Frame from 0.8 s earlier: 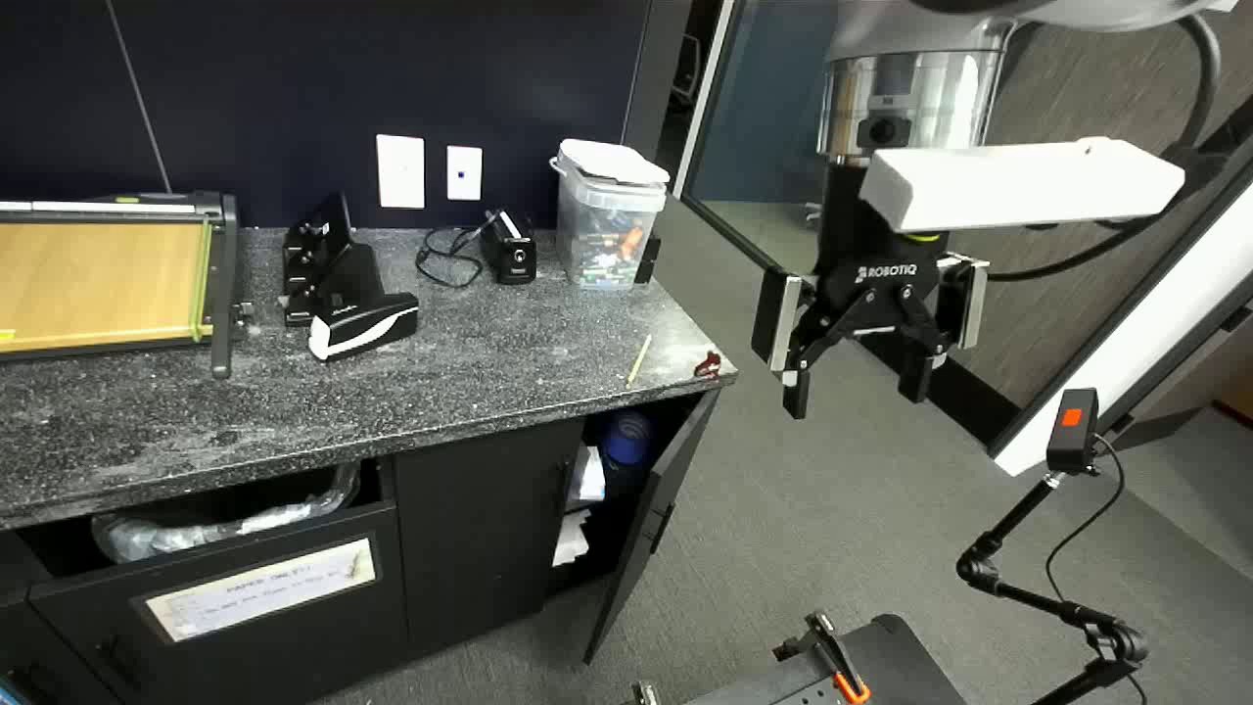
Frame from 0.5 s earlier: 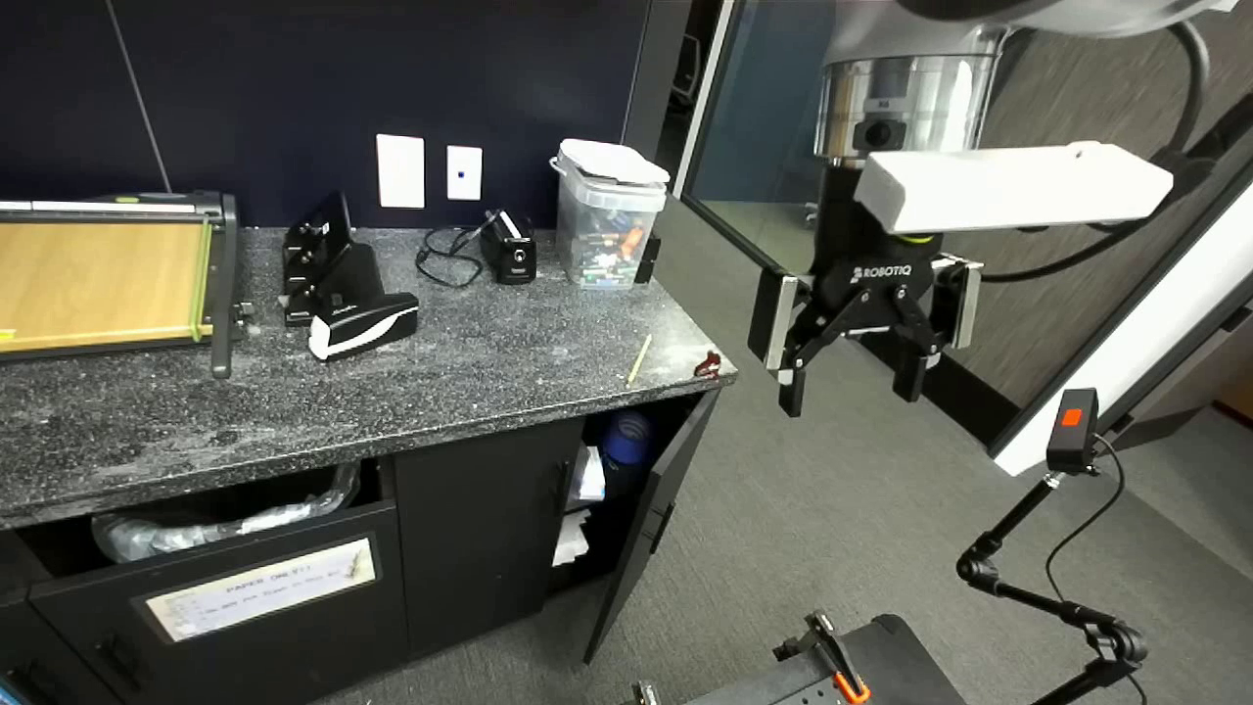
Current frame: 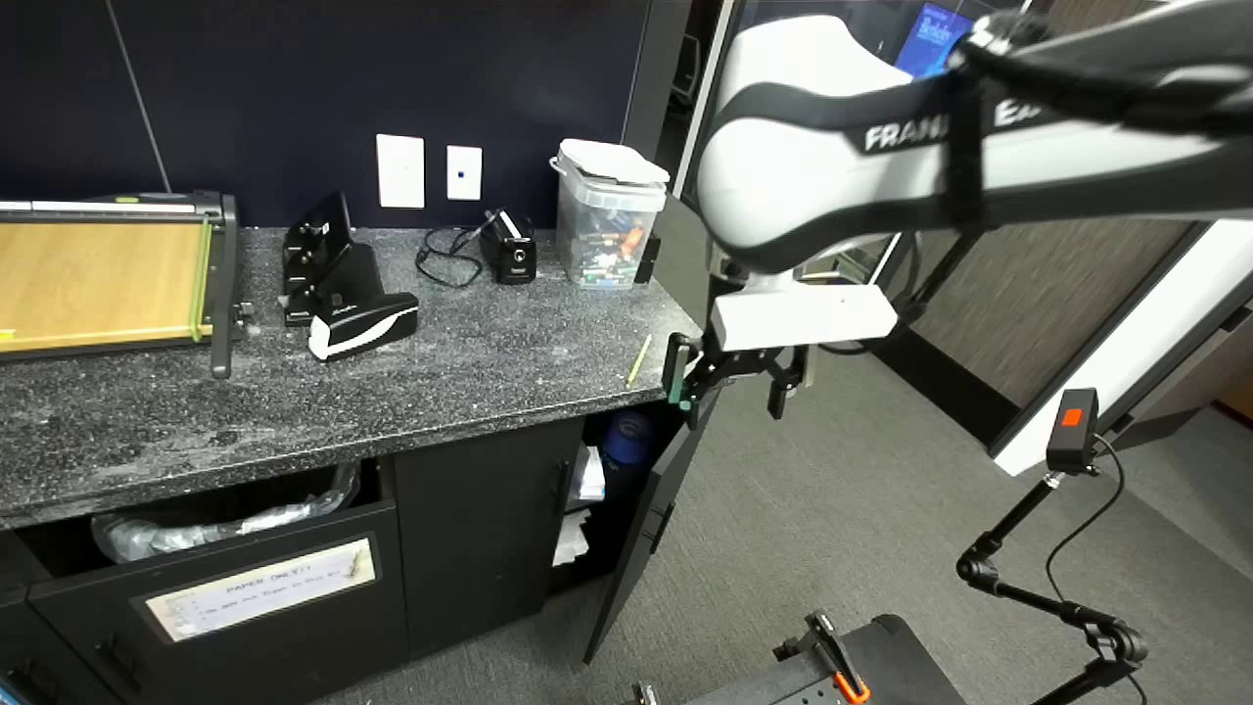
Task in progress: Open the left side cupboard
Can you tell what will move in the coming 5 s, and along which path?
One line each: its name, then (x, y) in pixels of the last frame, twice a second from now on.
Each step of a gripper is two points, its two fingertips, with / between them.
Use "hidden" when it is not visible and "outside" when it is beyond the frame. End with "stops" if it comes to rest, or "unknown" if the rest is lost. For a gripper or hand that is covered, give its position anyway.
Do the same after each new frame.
black cupboard door: (484, 537) (484, 537) (484, 537) (484, 537) (484, 537) (484, 537) (484, 537) (484, 537) (481, 543) (477, 553) (473, 563)
gripper: (774, 412)/(698, 423) (688, 453)/(629, 461) (623, 460)/(571, 469) (615, 502)/(569, 515) (601, 493)/(558, 513) (584, 478)/(542, 498) (577, 480)/(545, 495) (567, 493)/(557, 498) (572, 530)/(562, 534) (537, 654)/(525, 661) (515, 682)/(491, 692)

